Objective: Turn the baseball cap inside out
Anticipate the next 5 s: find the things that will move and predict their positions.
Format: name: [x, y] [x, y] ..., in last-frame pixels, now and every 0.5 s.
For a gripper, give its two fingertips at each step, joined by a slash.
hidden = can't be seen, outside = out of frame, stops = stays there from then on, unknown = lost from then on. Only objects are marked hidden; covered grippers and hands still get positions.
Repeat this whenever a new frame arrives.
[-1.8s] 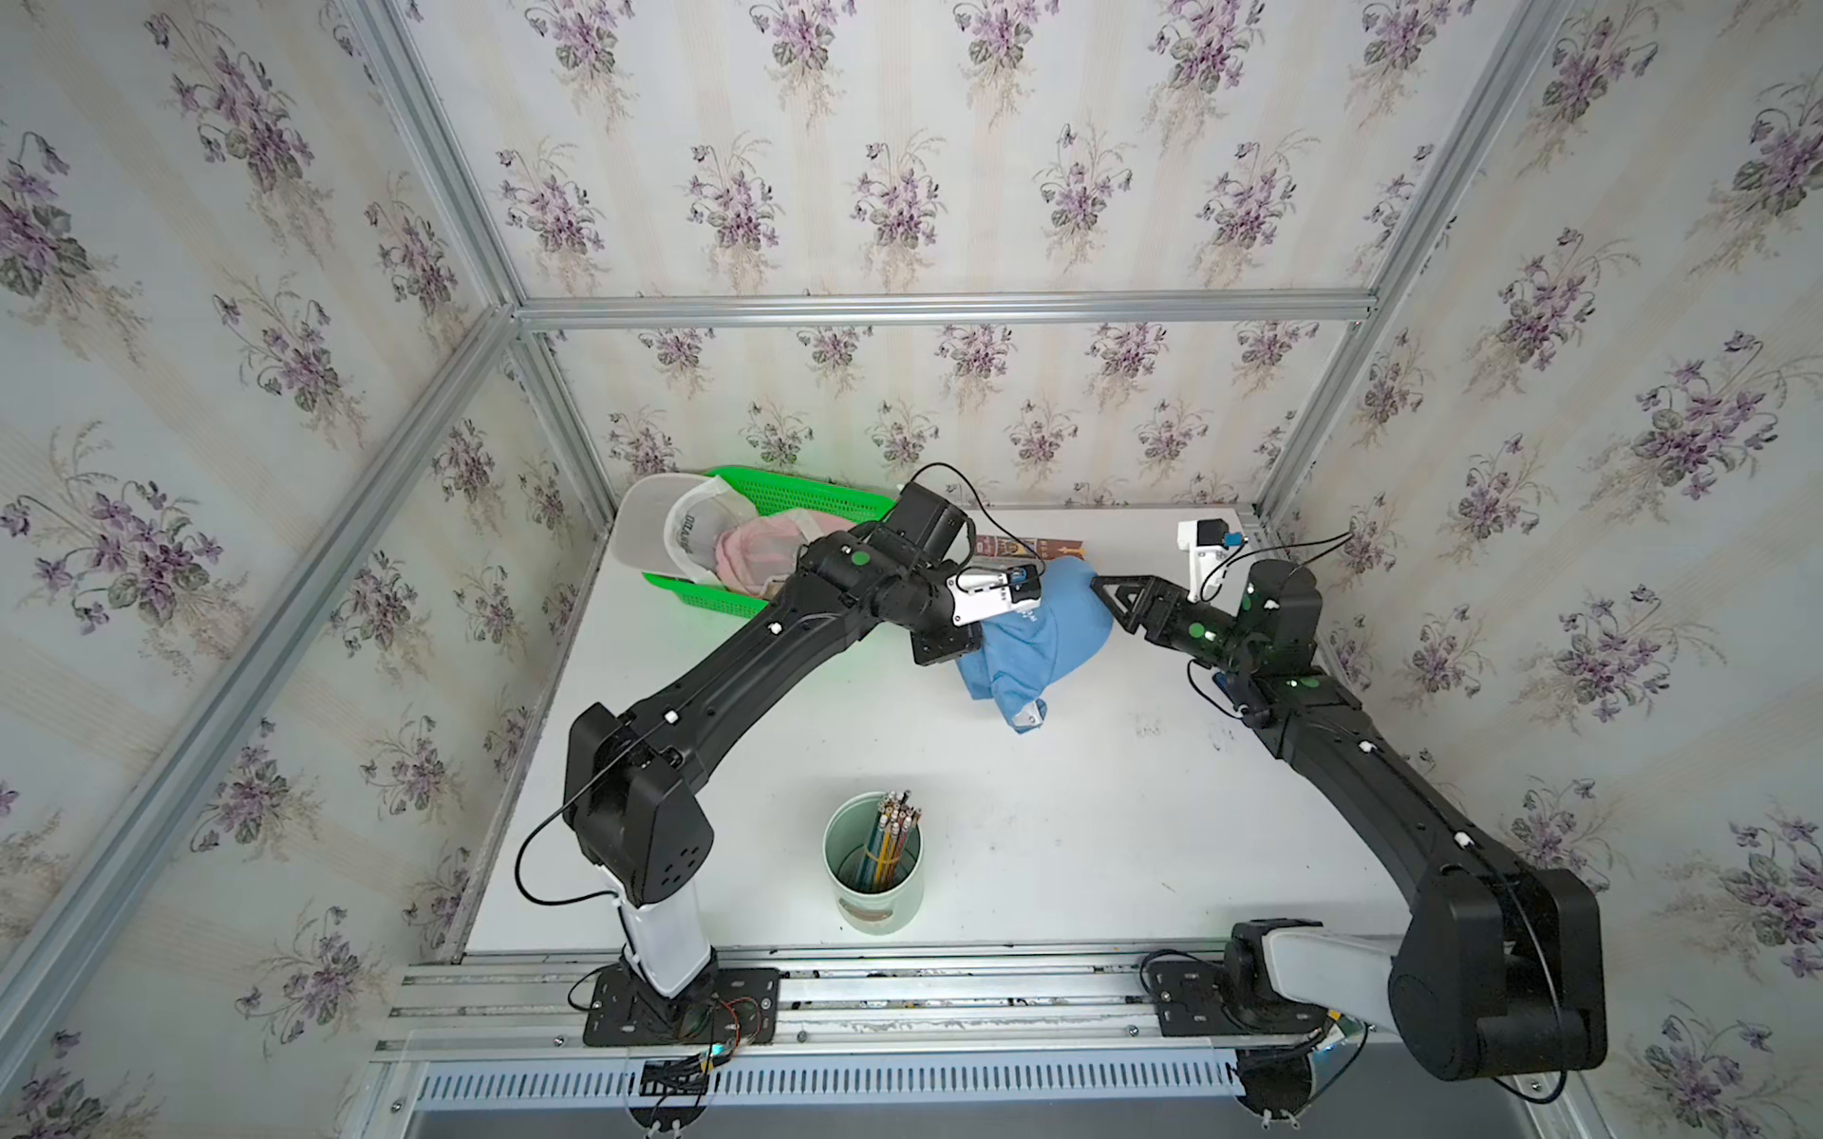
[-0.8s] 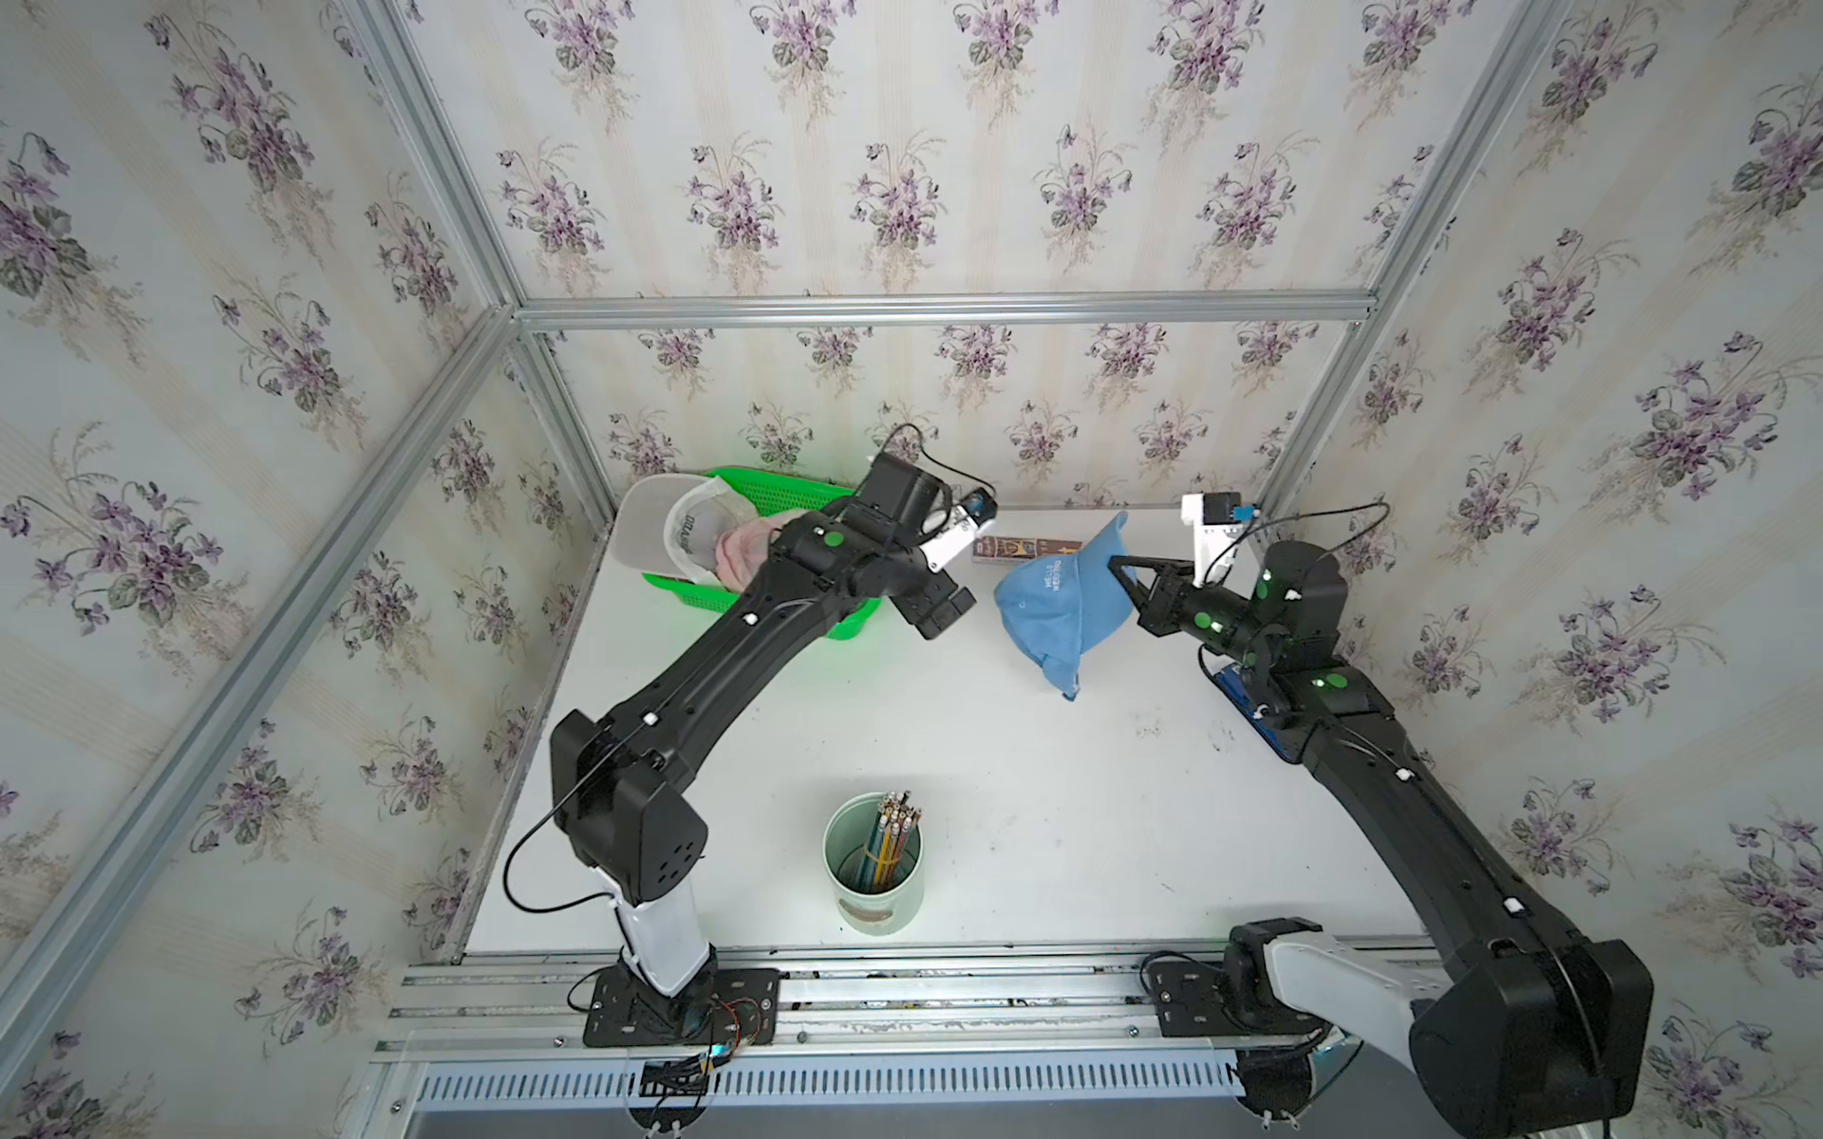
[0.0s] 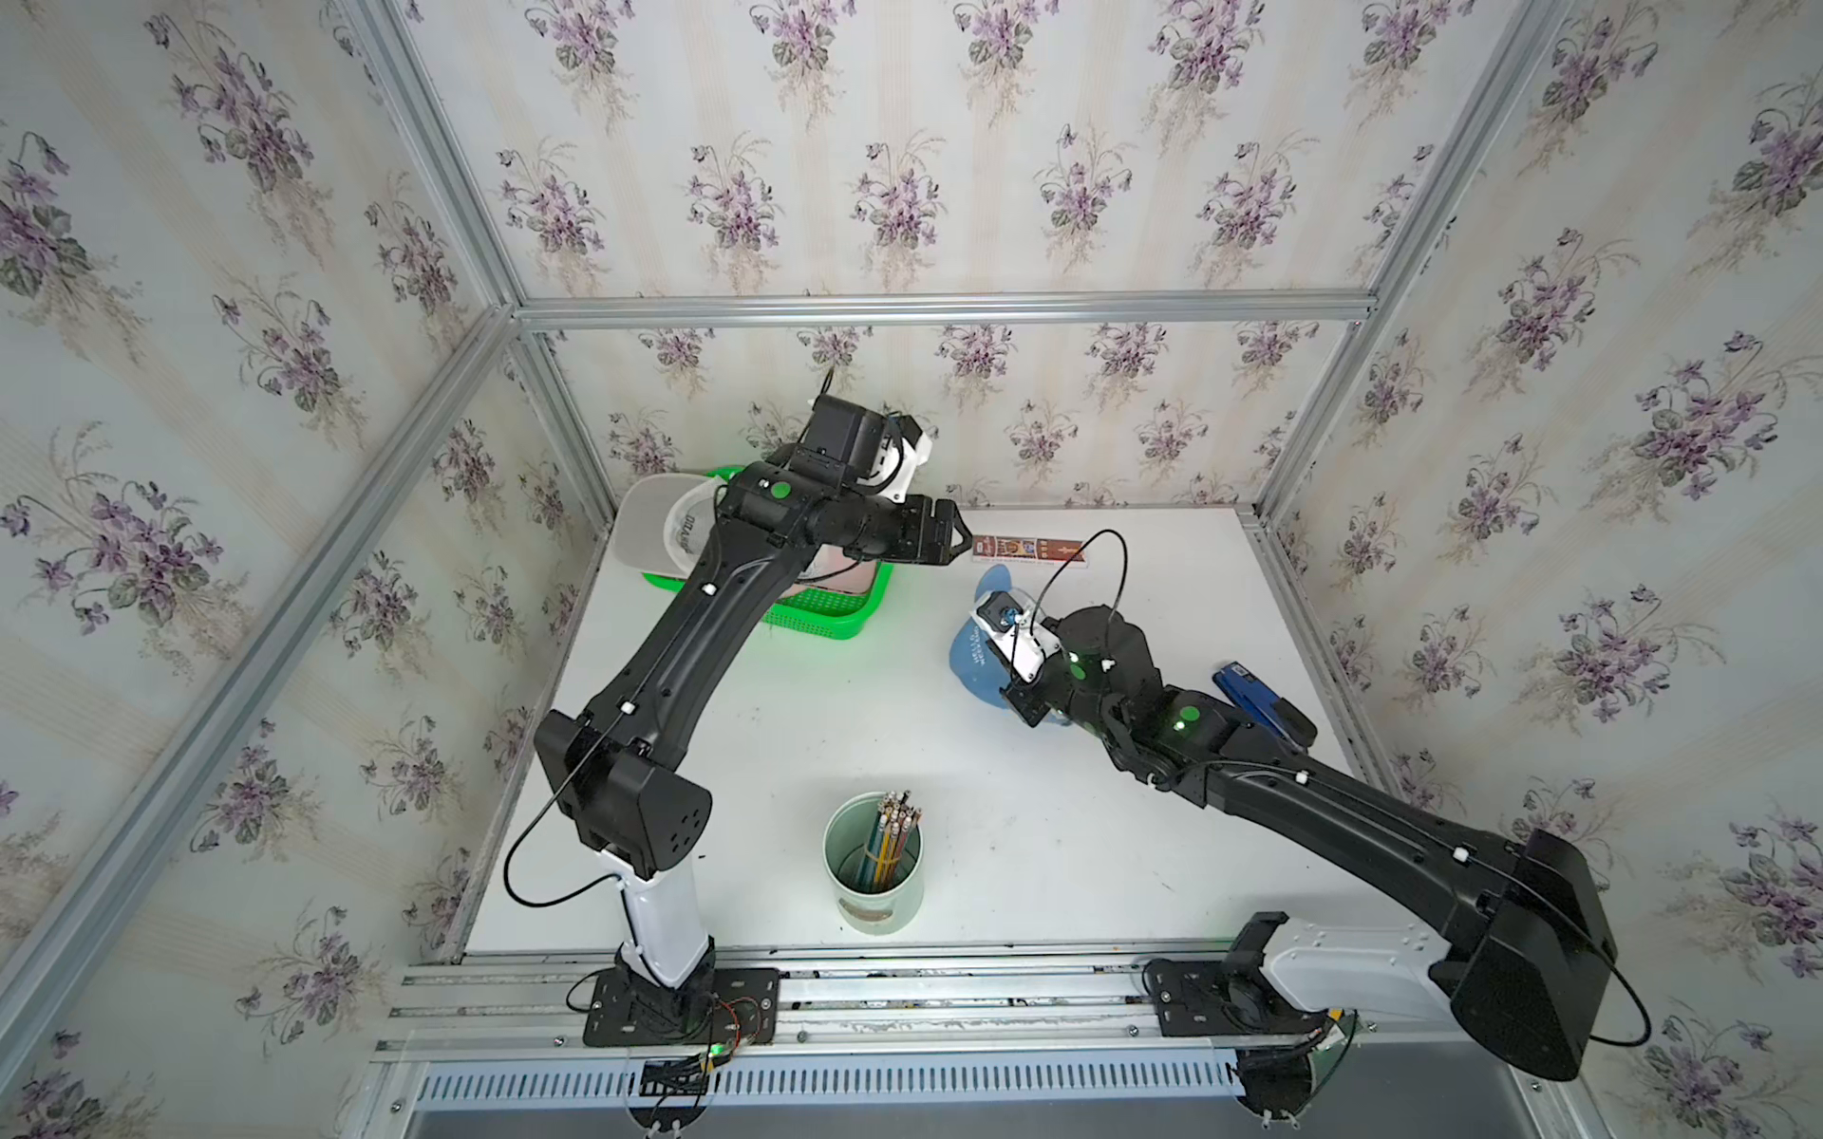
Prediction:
blue baseball cap: [1000, 646] [989, 636] [995, 627] [1019, 636] [1025, 654] [1037, 633] [1048, 627] [1053, 638] [1049, 628] [1044, 612] [1045, 611]
robot's left gripper: [915, 539]/[971, 541] [916, 586]/[961, 590] [952, 597]/[954, 597] [961, 596]/[964, 597] [965, 618]/[967, 620] [996, 588]/[998, 591] [989, 555]/[991, 558] [991, 583]/[995, 585] [996, 576]/[999, 578] [980, 580]/[984, 582] [980, 583]/[983, 584]
robot's right gripper: [989, 644]/[993, 640] [962, 637]/[965, 633] [950, 638]/[954, 634] [961, 665]/[991, 633] [1075, 606]/[1077, 605] [1032, 654]/[1033, 654] [1063, 618]/[1066, 617] [1049, 593]/[1054, 593] [1041, 592]/[1042, 592] [1029, 560]/[1032, 560] [1035, 567]/[1038, 567]

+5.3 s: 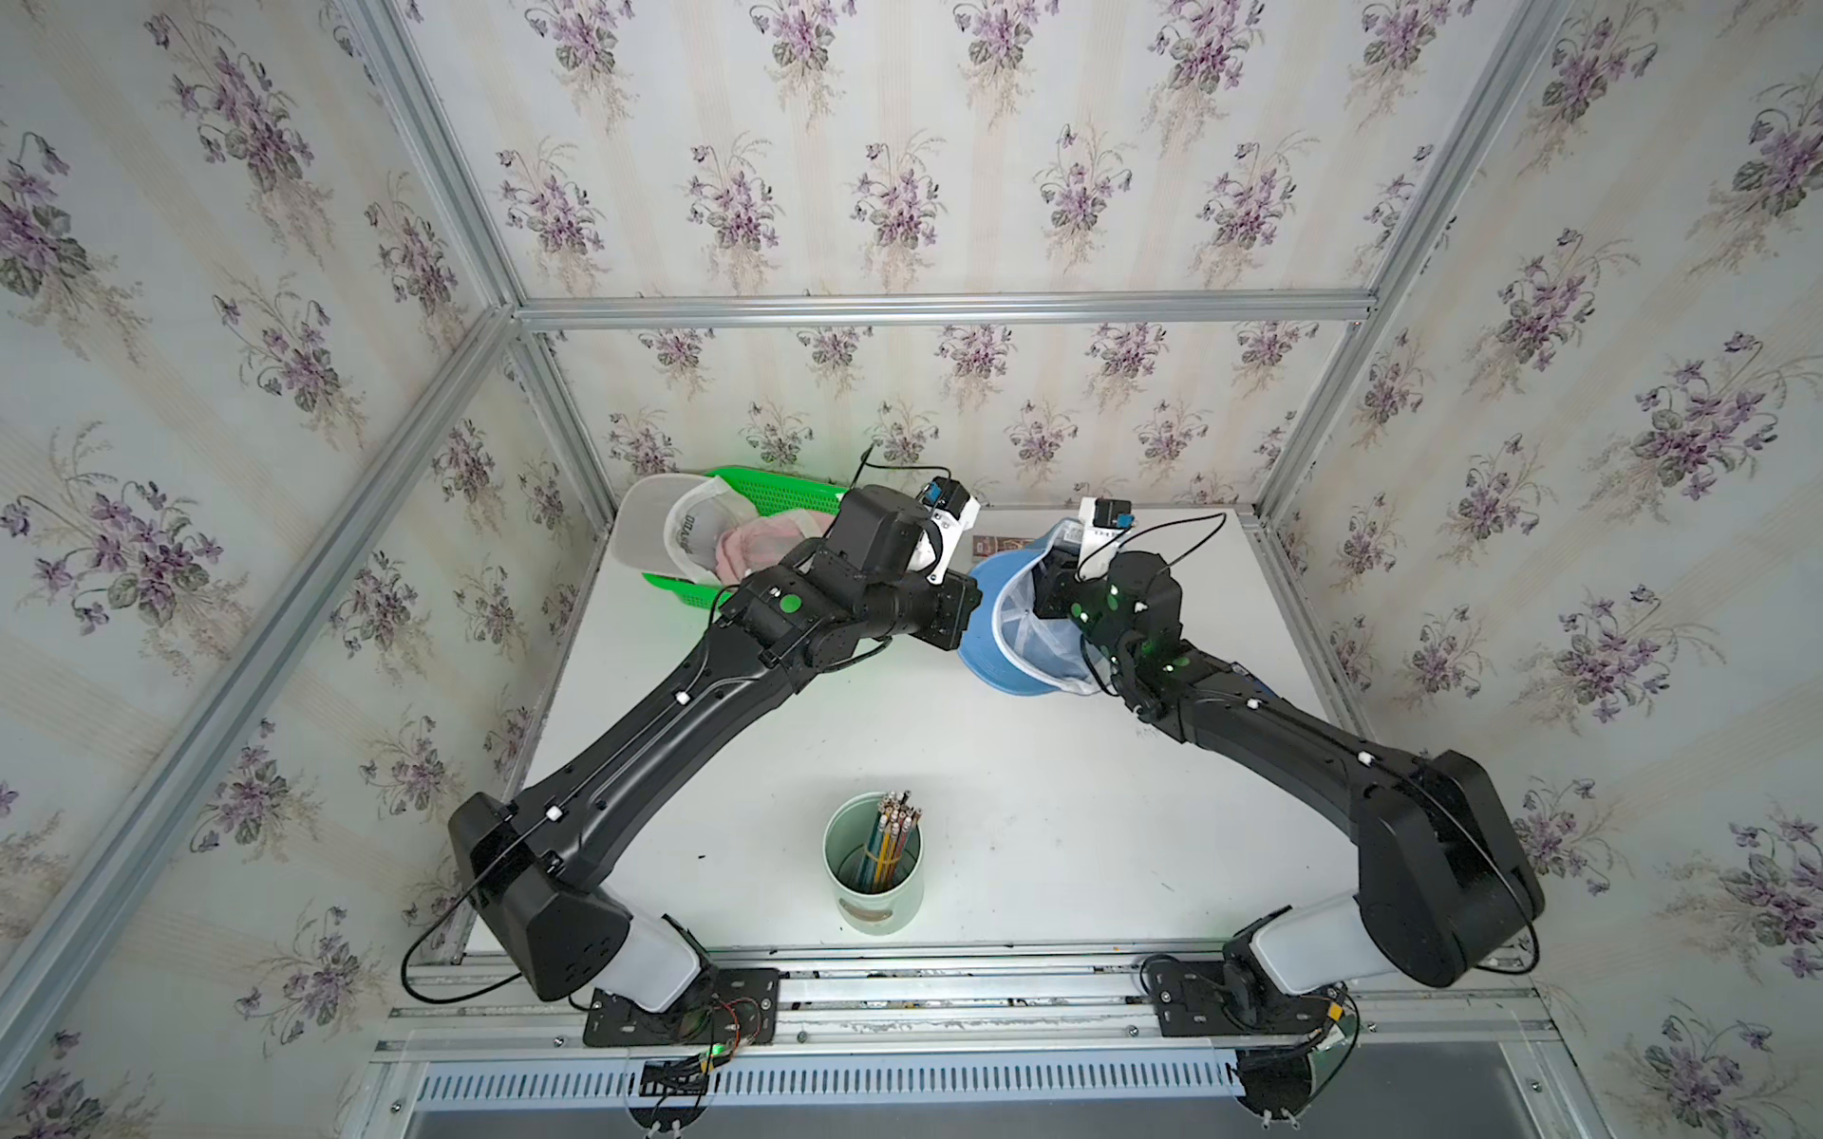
blue baseball cap: [1045, 618] [1041, 623] [1028, 614] [1019, 594] [1017, 608] [1033, 624] [1030, 606] [1029, 603] [1031, 609] [1026, 602] [1011, 596]
robot's left gripper: [976, 595]/[979, 597] [979, 582]/[982, 584] [976, 580]/[979, 582] [971, 569]/[974, 571] [958, 566]/[961, 568] [976, 571]/[979, 573] [964, 553]/[968, 554] [967, 568]/[970, 569] [958, 572]/[961, 573] [952, 563]/[955, 564] [939, 561]/[943, 562]
robot's right gripper: [1029, 548]/[1041, 548] [1004, 603]/[1013, 601] [989, 603]/[1001, 600] [1007, 639]/[1018, 634] [1016, 635]/[1020, 633] [1003, 661]/[1006, 659] [1041, 630]/[1049, 626] [1045, 588]/[1047, 587] [1047, 578]/[1049, 578] [1031, 597]/[1033, 597] [1033, 580]/[1060, 574]

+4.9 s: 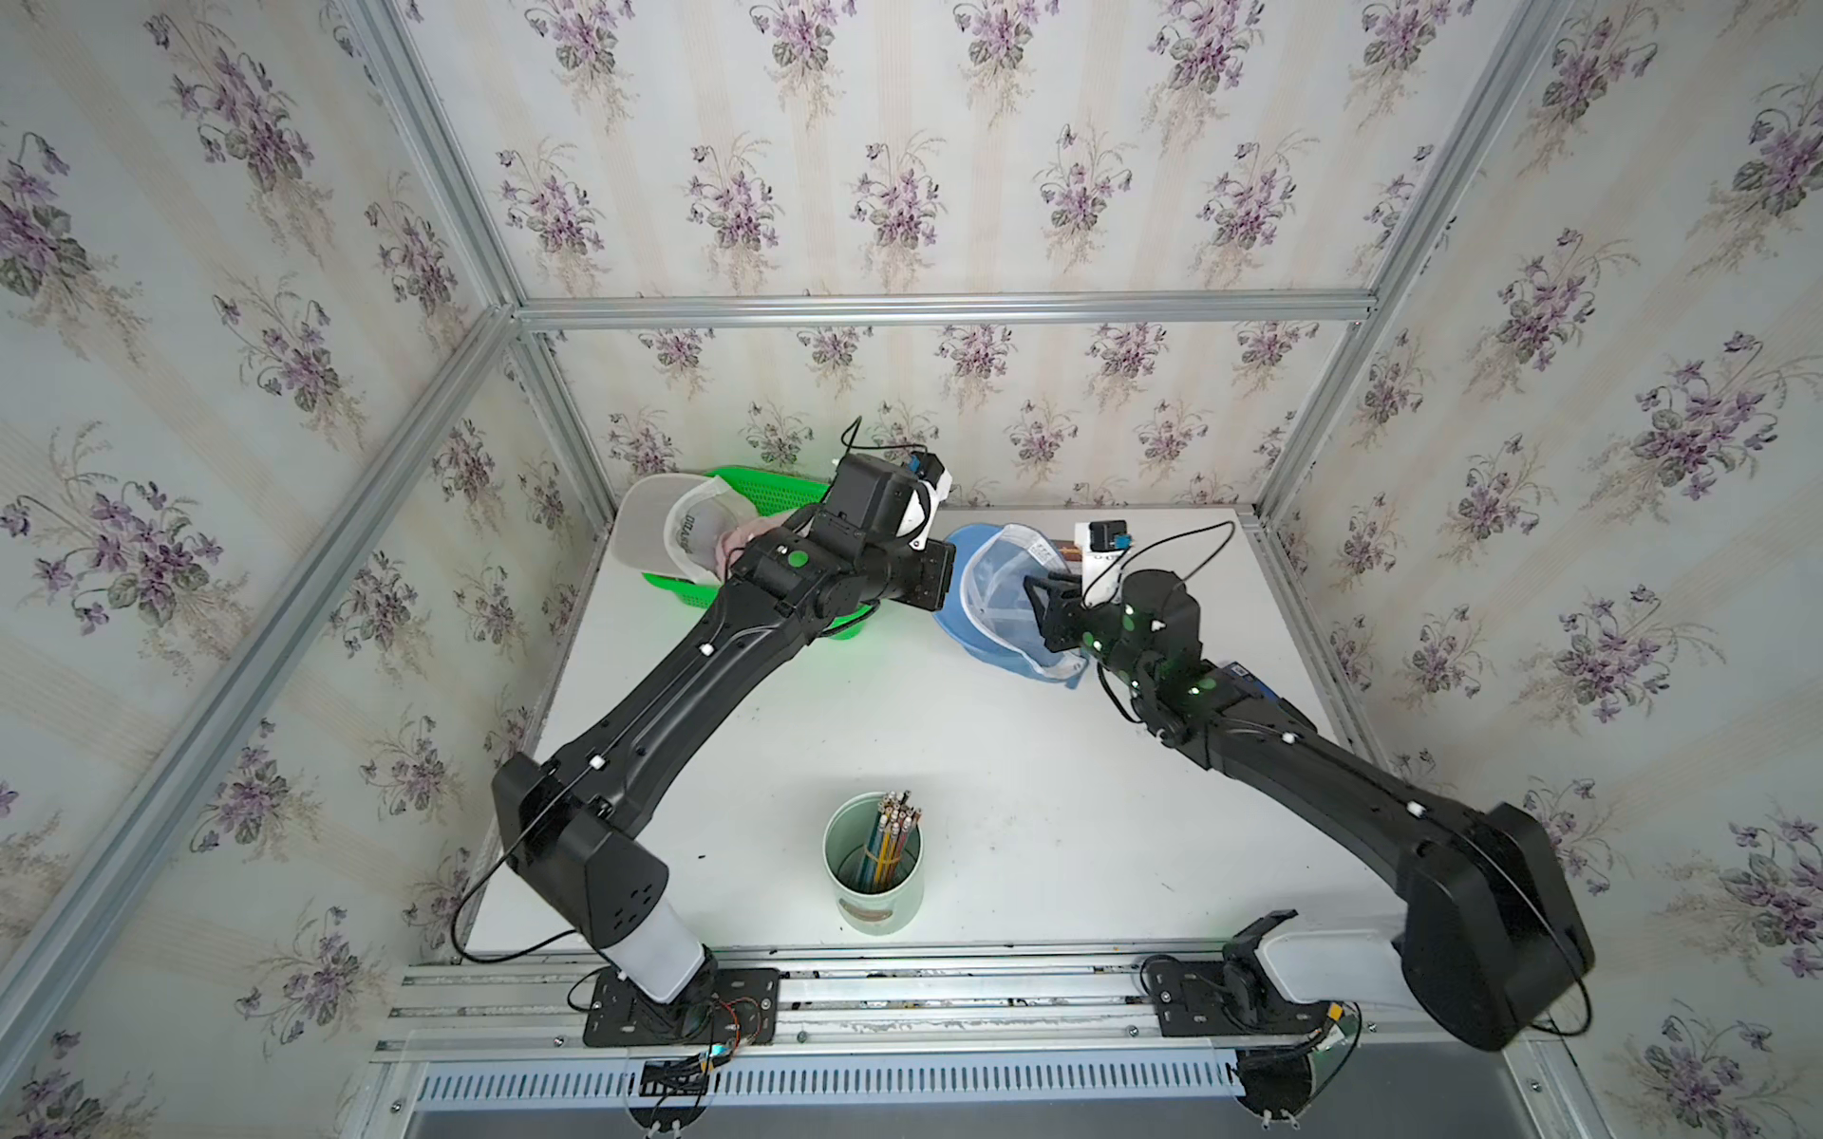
blue baseball cap: [1014, 601] [997, 578] [995, 587] [991, 621] [987, 641] [982, 620] [994, 641] [1006, 649] [1031, 669] stops
robot's left gripper: [946, 565]/[949, 566] [942, 551]/[946, 551] [945, 560]/[949, 560] [933, 566]/[963, 568] [838, 527]/[913, 528] [782, 569]/[858, 573] [770, 566]/[847, 570] [772, 564]/[849, 568] [773, 554]/[849, 560] [752, 545]/[828, 563] [670, 505]/[748, 508]
robot's right gripper: [1025, 581]/[1048, 577] [994, 642]/[1021, 619] [957, 637]/[987, 610] [960, 637]/[963, 634] [1058, 578]/[1061, 578] [1051, 568]/[1052, 569] [1062, 597]/[1063, 598] [1081, 608]/[1086, 611] [1120, 637]/[1133, 648] [1151, 607]/[1174, 621] [980, 550]/[1020, 549]

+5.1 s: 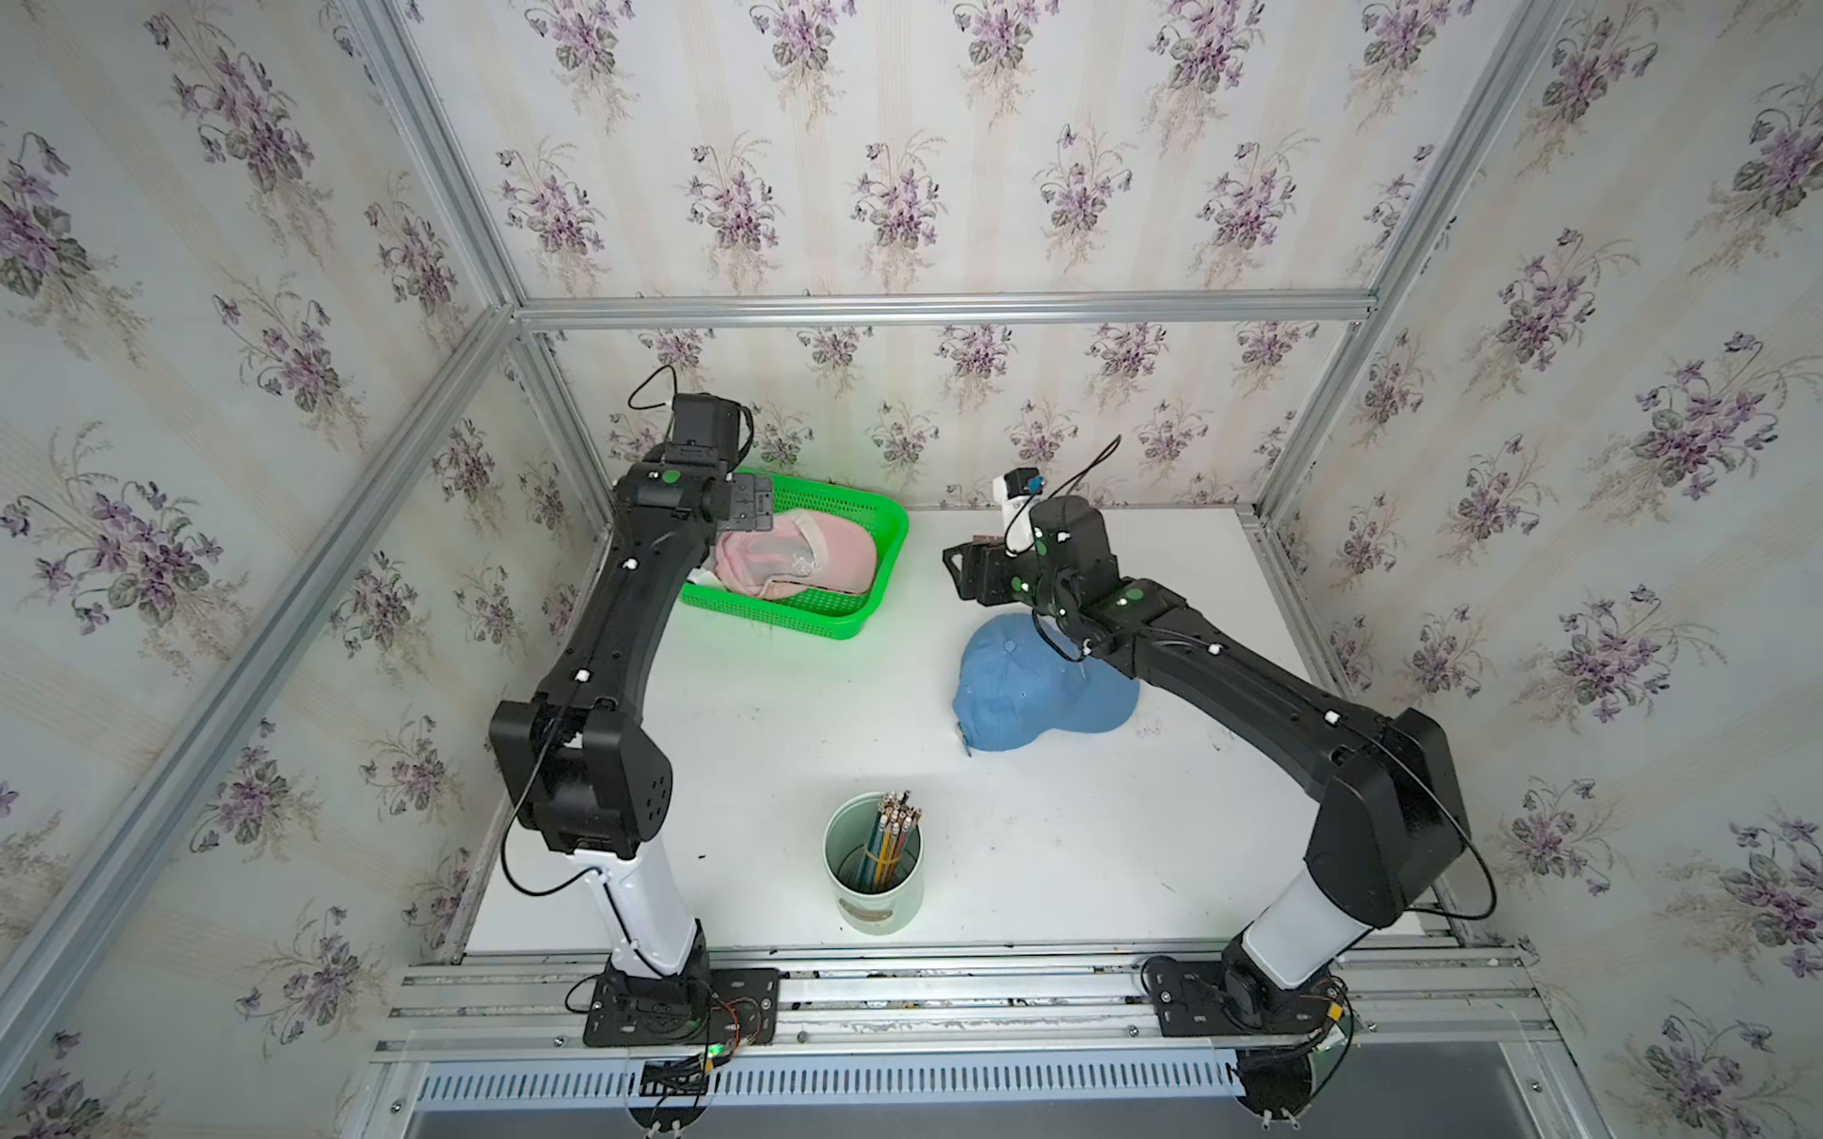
cream baseball cap with lettering: [692, 530] [692, 530] [692, 530] [692, 530] [697, 523] [712, 514] [745, 485] [792, 470] [866, 513] [915, 518] [927, 503]
pink baseball cap: [795, 552] [795, 552] [795, 552] [795, 552] [795, 552] [797, 552] [808, 538] [815, 521] [788, 548] stops
robot's left gripper: [672, 504]/[748, 503] [608, 556]/[670, 527] [604, 576]/[652, 538] [619, 575]/[657, 542] [635, 554]/[647, 545] [661, 524]/[662, 523] [698, 440]/[700, 439] [719, 458]/[722, 457] [790, 499]/[793, 500] [937, 539]/[939, 541] [953, 539]/[955, 541]
robot's right gripper: [948, 553]/[997, 548] [910, 564]/[963, 554] [896, 575]/[946, 563] [895, 581]/[945, 568] [891, 586]/[938, 574] [892, 595]/[939, 583] [894, 598]/[941, 585] [908, 588]/[954, 577] [946, 545]/[992, 548] [1010, 551]/[1039, 580] [1034, 530]/[1055, 568]

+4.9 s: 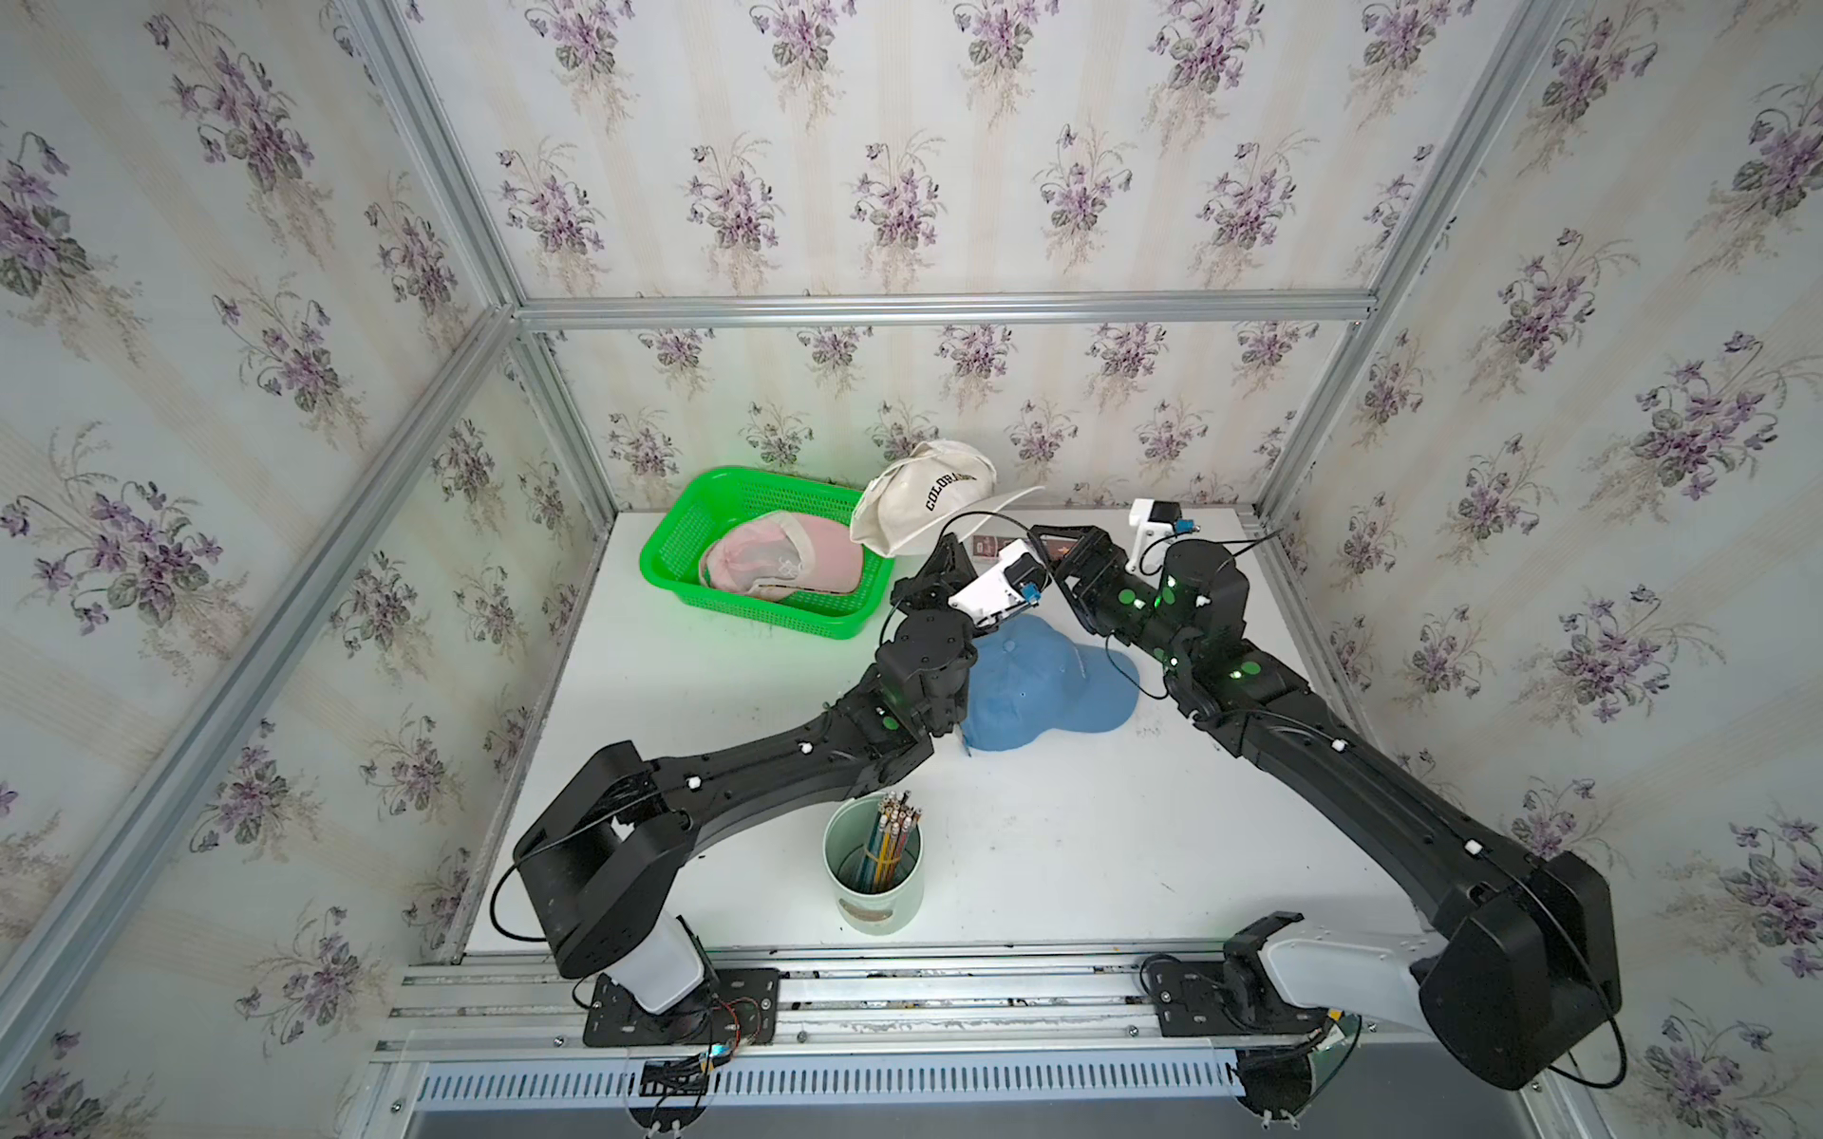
cream baseball cap with lettering: [926, 501] [933, 516] [966, 530] [984, 517] [1017, 538] [1011, 550] [1003, 555] [980, 581] [990, 584] stops
robot's left gripper: [954, 537]/[955, 539] [958, 552]/[960, 554] [985, 580]/[986, 582] [984, 573]/[999, 597] [916, 522]/[964, 562] [900, 539]/[948, 577] [893, 545]/[935, 576] [884, 562]/[893, 566] [882, 575]/[887, 577] [891, 591]/[892, 591] [924, 575]/[925, 576]
robot's right gripper: [1031, 532]/[1053, 568] [1032, 516]/[1048, 554] [1011, 514]/[1021, 544] [1013, 528]/[1014, 531] [1047, 546]/[1049, 548] [1040, 557]/[1043, 559] [1026, 560]/[1029, 562] [1020, 585]/[1023, 587] [1044, 576]/[1046, 576] [1063, 580]/[1064, 581] [1053, 584]/[1065, 590]

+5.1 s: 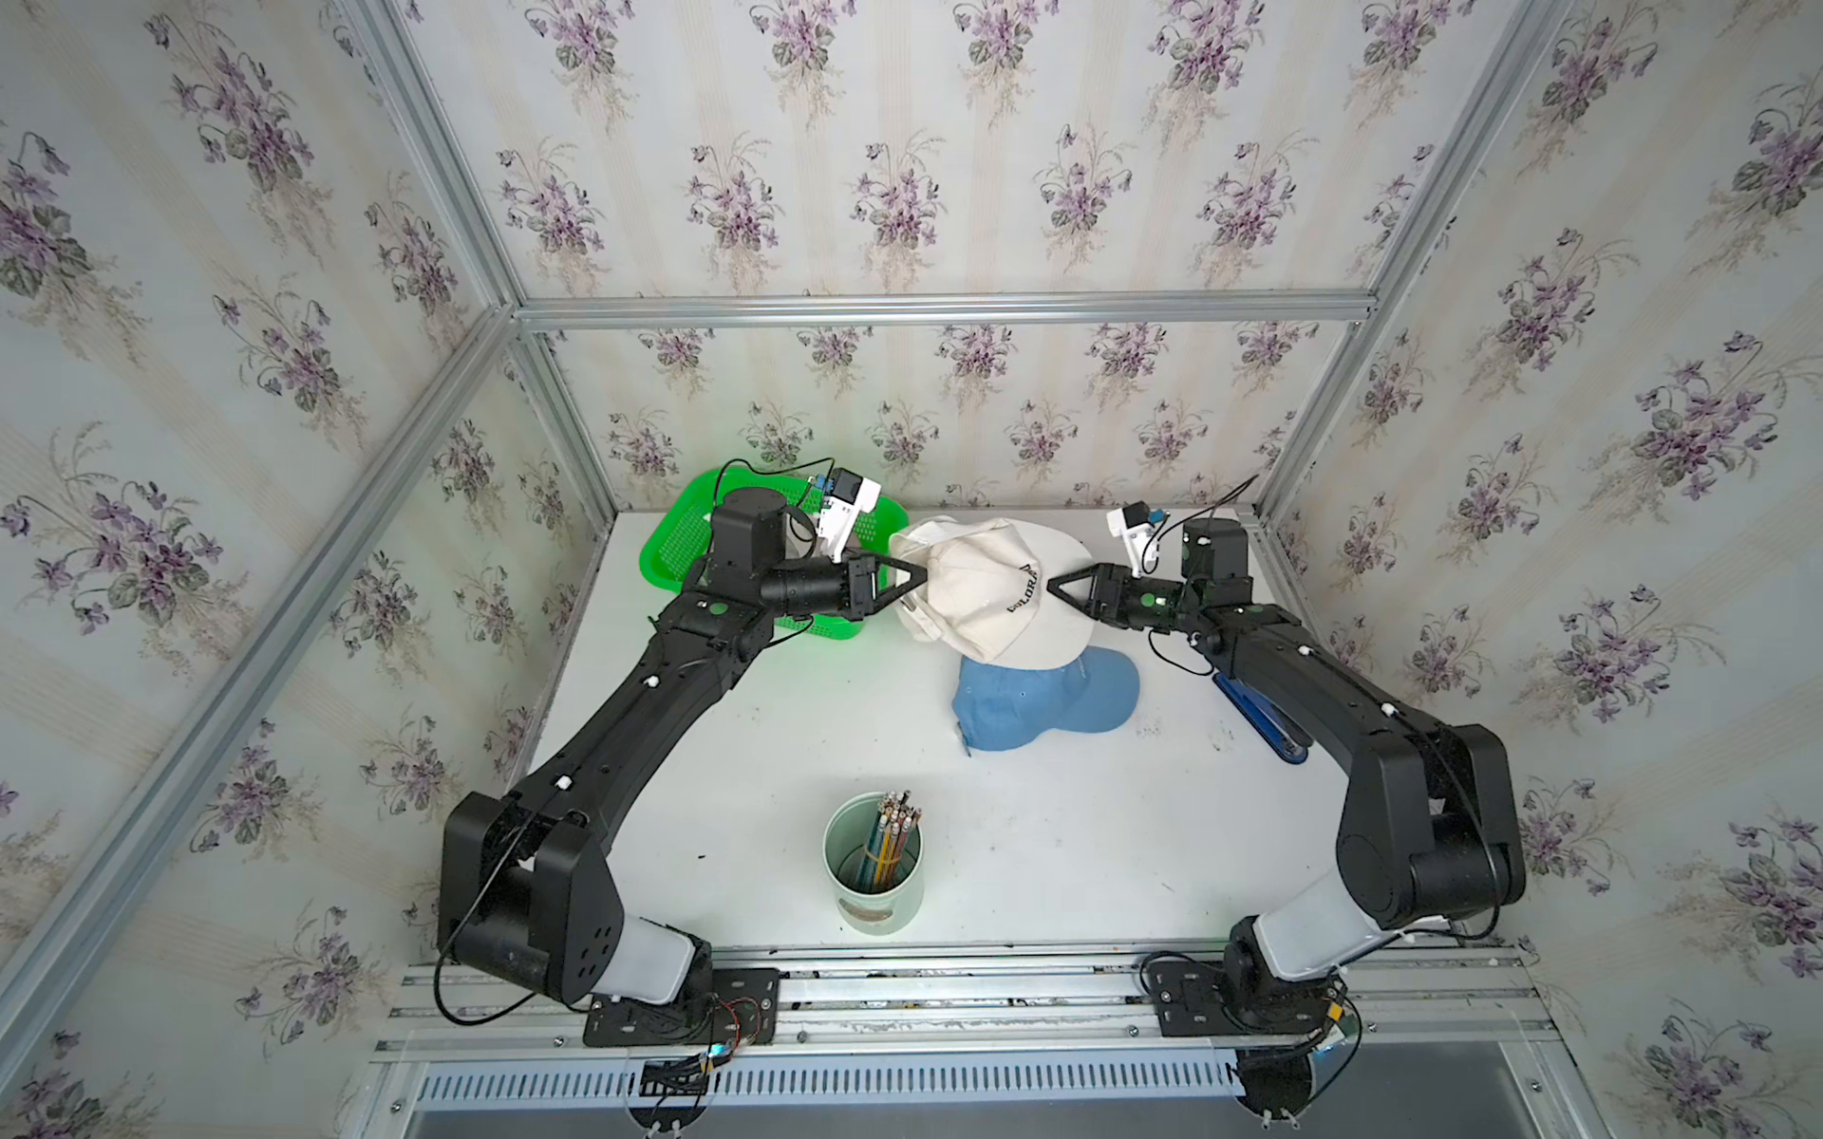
cream baseball cap with lettering: [994, 592] [926, 598] [926, 604] [914, 598] [907, 600] [903, 621] [929, 615] [911, 612] [922, 591] stops
robot's left gripper: [924, 573]/[925, 573] [919, 541]/[920, 541] [921, 539]/[922, 540] [921, 538]/[922, 538] [925, 541]/[926, 542] [892, 529]/[894, 528] [856, 553]/[857, 553] [877, 538]/[878, 538] [894, 525]/[895, 524] [905, 524]/[906, 524] [909, 508]/[910, 508]
robot's right gripper: [1052, 586]/[1066, 592] [1064, 598]/[1097, 600] [949, 569]/[990, 554] [917, 580]/[957, 564] [891, 586]/[928, 570] [917, 601]/[919, 600] [975, 599]/[977, 597] [962, 580]/[982, 570] [962, 584]/[988, 572] [966, 574]/[980, 570] [956, 578]/[994, 564]

